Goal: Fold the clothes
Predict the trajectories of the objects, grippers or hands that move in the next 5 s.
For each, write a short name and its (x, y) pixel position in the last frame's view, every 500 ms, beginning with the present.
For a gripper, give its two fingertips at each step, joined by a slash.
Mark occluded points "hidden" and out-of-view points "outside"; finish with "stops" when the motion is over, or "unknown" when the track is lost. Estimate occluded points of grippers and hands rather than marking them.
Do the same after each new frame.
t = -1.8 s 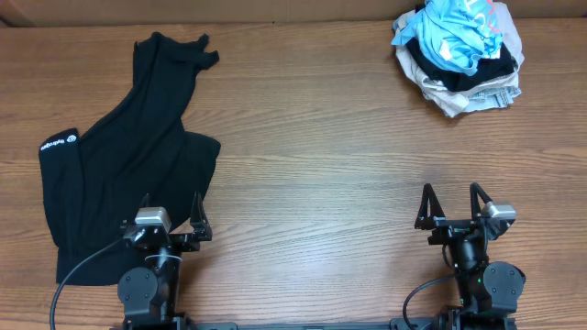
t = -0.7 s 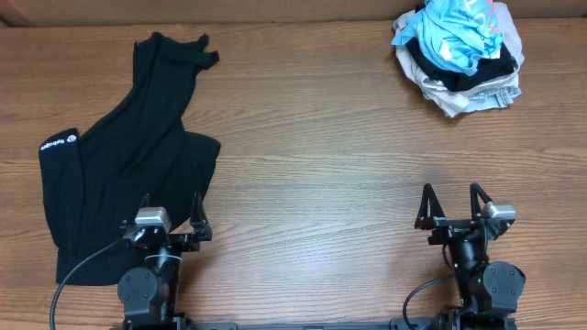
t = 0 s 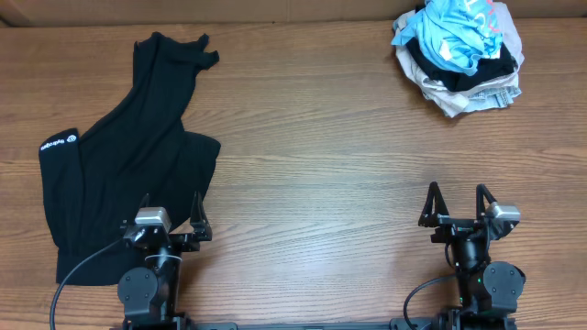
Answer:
black t-shirt: (127, 165) (127, 165) (127, 165) (127, 165) (127, 165) (127, 165) (127, 165) (143, 160) (194, 155) (242, 151) (251, 148)
robot's left gripper: (146, 196)/(194, 191) (146, 195)/(194, 191) (146, 200)/(195, 195) (131, 178)/(184, 173) (132, 148)/(185, 145) (169, 151)/(202, 150) (191, 171)/(219, 170) (215, 156)/(218, 156) (296, 160)/(296, 160) (334, 65)/(374, 87) (203, 46)/(251, 52)
robot's right gripper: (432, 183)/(476, 185) (430, 183)/(475, 184) (423, 186)/(467, 182) (438, 176)/(487, 171) (439, 141)/(486, 148) (420, 135)/(457, 145) (418, 140)/(451, 151) (419, 144)/(449, 154) (419, 142)/(449, 152) (414, 139)/(446, 151) (391, 146)/(423, 155)

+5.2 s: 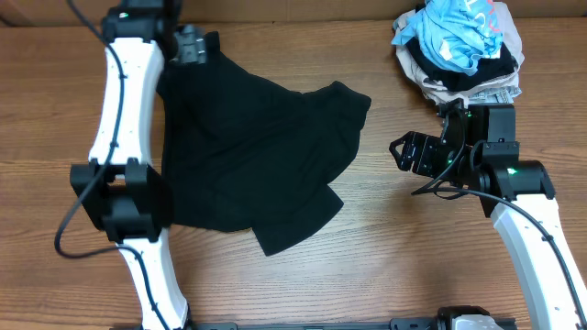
black t-shirt: (251, 148) (251, 148) (251, 148) (251, 148) (227, 161) (225, 162) (225, 162) (236, 153) (247, 145) (256, 138) (256, 138)
robot's left gripper: (158, 57)/(196, 51) (152, 87)/(173, 79) (159, 89)/(171, 84) (163, 103)/(163, 103) (91, 158)/(96, 154) (72, 107)/(103, 92) (86, 48)/(126, 36) (90, 49)/(125, 39) (90, 51)/(125, 41) (100, 66)/(132, 57) (92, 124)/(111, 114)
robot's right gripper: (390, 147)/(420, 155) (392, 151)/(420, 158) (393, 151)/(420, 158) (394, 150)/(419, 156) (361, 142)/(383, 147) (304, 149)/(331, 152) (316, 136)/(338, 139) (330, 130)/(331, 130) (361, 74)/(369, 76) (338, 77)/(379, 84) (324, 107)/(365, 112)

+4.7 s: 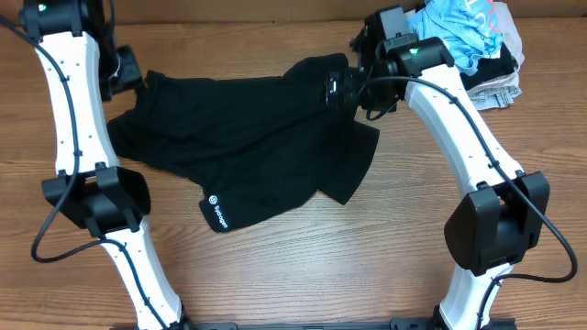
robot's left gripper: (109, 102)/(133, 93) (88, 137)/(105, 127) (98, 156)/(114, 146) (106, 163)/(121, 152) (103, 150)/(114, 141) (110, 157)/(120, 149) (112, 149)/(113, 148) (92, 132)/(92, 132) (66, 114)/(66, 114) stops
robot's right gripper: (322, 100)/(363, 104) (325, 110)/(365, 114) (325, 111)/(366, 116) (325, 111)/(366, 115) (325, 111)/(366, 115) (326, 115)/(367, 119) (298, 136)/(338, 135) (271, 187)/(311, 181) (284, 200)/(323, 196) (285, 205)/(323, 207) (279, 196)/(315, 205)

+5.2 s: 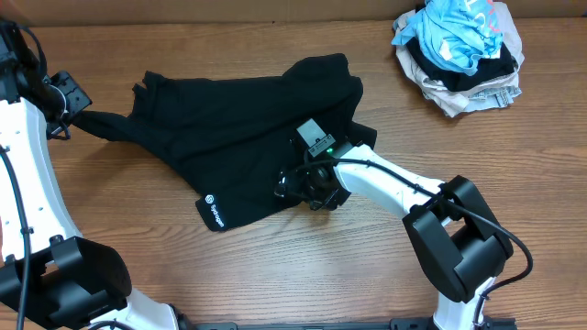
black t-shirt: (253, 137) (253, 137) (250, 132) (262, 123) (267, 119) stops
robot's left gripper: (70, 114)/(70, 113) (70, 114)/(70, 114) (71, 117)/(72, 116) (86, 117)/(86, 117) (142, 128)/(142, 128) stops
robot's right gripper: (277, 194)/(313, 204) (279, 190)/(313, 203) (312, 179)/(315, 181) (374, 143)/(375, 143) (373, 137)/(391, 145) (314, 158)/(337, 162) (302, 178)/(326, 182) (302, 183)/(326, 188) (298, 183)/(322, 189) stops

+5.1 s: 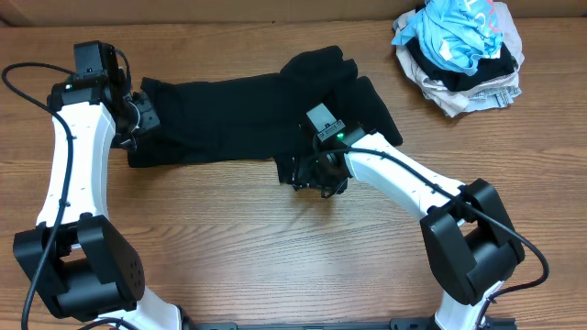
black t-shirt: (268, 118) (268, 118) (268, 118) (268, 118) (268, 118) (268, 118) (268, 117) (270, 115) (271, 114) (261, 125) (250, 135)
robot's left gripper: (144, 128)/(144, 128) (142, 128)/(142, 128) (141, 126)/(141, 126) (141, 126)/(141, 125) (140, 122)/(141, 122) (141, 125)/(141, 125) (129, 114)/(129, 113) (115, 103)/(116, 103) (103, 95)/(103, 95) (66, 78)/(67, 77) (18, 59)/(19, 59)
robot's right gripper: (296, 181)/(320, 186) (294, 165)/(318, 170) (282, 156)/(307, 158) (288, 170)/(299, 171) (300, 169)/(300, 169) (312, 163)/(312, 163) (353, 143)/(354, 143) (368, 141)/(368, 141) (378, 143)/(378, 143) (437, 115)/(437, 115) (493, 79)/(493, 79)

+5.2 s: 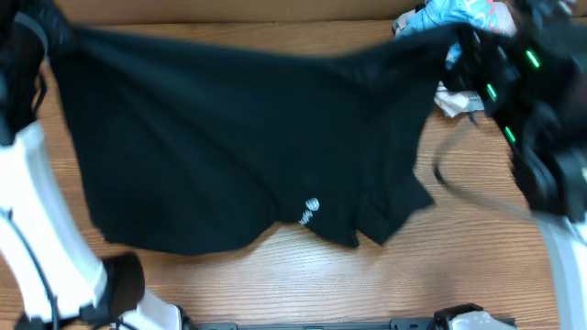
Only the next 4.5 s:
black t-shirt: (246, 139) (278, 30) (280, 46) (259, 93) (266, 99) (267, 134) (263, 146) (262, 152) stops
robot's left gripper: (30, 9)/(31, 9) outside (96, 71)/(96, 71) (125, 102)/(125, 102) (119, 114)/(119, 114) (123, 177)/(123, 176) (139, 201)/(139, 201) (145, 167)/(146, 166) (130, 161)/(162, 144) (95, 91)/(139, 79)
robot's right gripper: (461, 22)/(461, 22) outside (415, 59)/(415, 59) (397, 110)/(397, 110) (402, 141)/(402, 141) (413, 178)/(413, 178) (403, 160)/(404, 161) (374, 139)/(374, 139) (357, 135)/(385, 138) (349, 89)/(385, 87)

